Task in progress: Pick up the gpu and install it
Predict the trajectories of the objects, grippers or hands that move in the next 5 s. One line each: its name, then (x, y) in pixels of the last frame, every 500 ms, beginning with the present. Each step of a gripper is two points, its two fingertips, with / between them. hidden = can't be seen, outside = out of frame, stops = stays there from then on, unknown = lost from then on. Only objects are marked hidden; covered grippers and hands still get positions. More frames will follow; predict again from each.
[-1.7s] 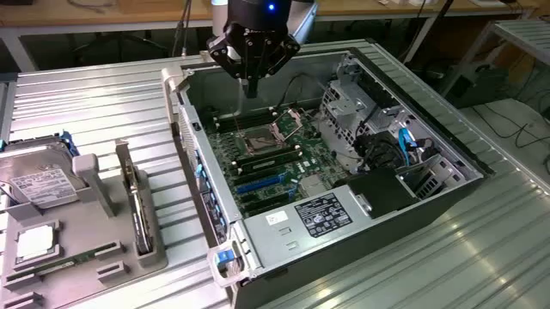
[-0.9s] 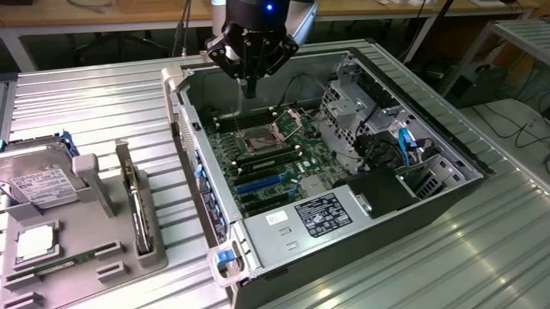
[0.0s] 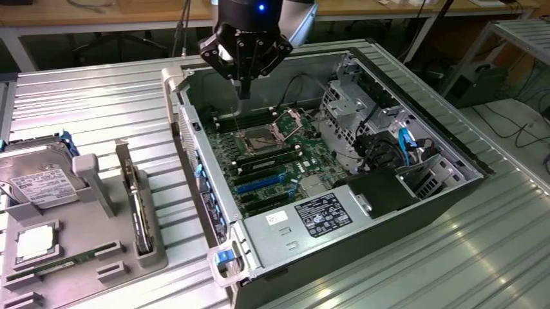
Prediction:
gripper: (244, 95)/(244, 95) (241, 95)/(241, 96) (238, 96)/(238, 96) (236, 96)/(236, 97) (234, 97)/(233, 97) (231, 97)/(231, 97) (229, 98)/(228, 98) (225, 98)/(225, 98) (223, 99)/(223, 99) (221, 99)/(220, 99) (219, 100)/(218, 100)

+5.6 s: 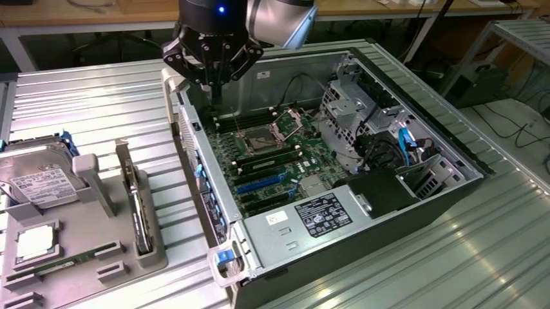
gripper: (216, 100)/(216, 100) (214, 101)/(214, 101) (212, 101)/(212, 101) (210, 102)/(210, 102) (208, 102)/(207, 102) (206, 103)/(205, 103) (204, 103)/(203, 104) (201, 104)/(201, 104) (199, 105)/(199, 105) (197, 105)/(197, 105) (194, 106)/(194, 106)

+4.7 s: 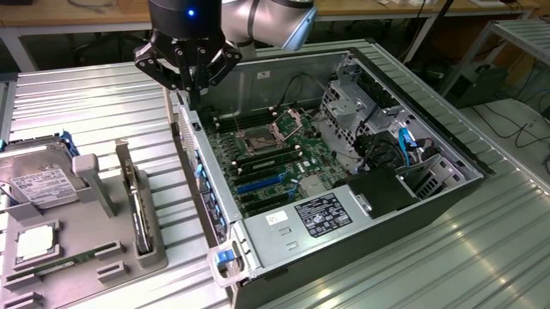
gripper: (196, 106)/(196, 106) (193, 107)/(193, 107) (190, 108)/(189, 108) (187, 109)/(186, 109) (184, 110)/(183, 110) (181, 111)/(181, 111) (178, 113)/(178, 113) (176, 114)/(175, 114) (173, 115)/(172, 115) (170, 116)/(169, 116) (167, 117)/(167, 117)

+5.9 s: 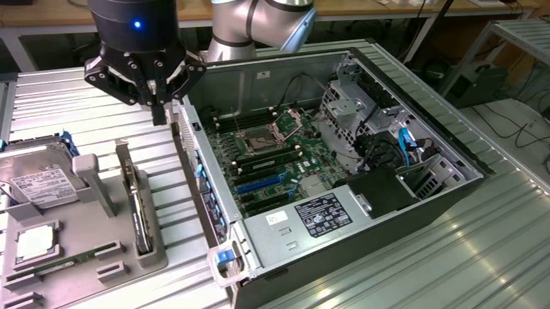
gripper: (161, 120)/(161, 120) (158, 122)/(158, 122) (155, 123)/(155, 123) (152, 125)/(152, 125) (149, 127)/(149, 127) (145, 129)/(144, 129) (142, 131)/(141, 131) (137, 133)/(136, 133) (132, 135)/(131, 135) (127, 136)/(127, 136) (127, 136)/(126, 137)

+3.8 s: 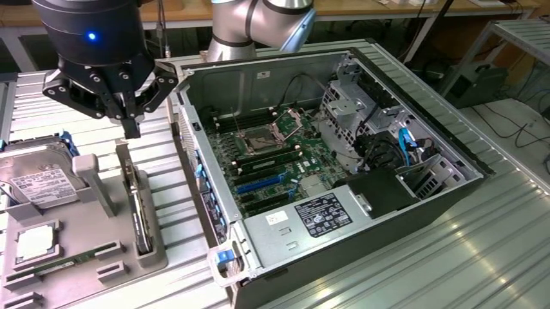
gripper: (134, 134)/(134, 134) (129, 136)/(128, 136) (127, 136)/(126, 137) (127, 136)/(126, 137) (127, 136)/(126, 137) (140, 134)/(112, 138) (146, 132)/(103, 139) (145, 133)/(102, 142) (142, 141)/(99, 151) (141, 147)/(99, 157) (142, 152)/(100, 162)

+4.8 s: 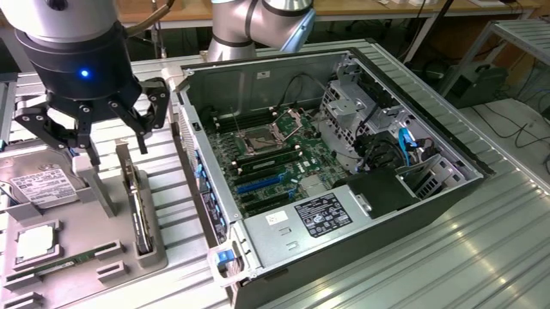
gripper: (142, 150)/(99, 160) (142, 155)/(101, 165) (143, 159)/(102, 169) (144, 163)/(104, 174) (145, 168)/(106, 178) (146, 170)/(107, 181) (147, 173)/(109, 184) (148, 176)/(110, 187) (148, 179)/(111, 189) (149, 182)/(112, 192) (150, 185)/(114, 195)

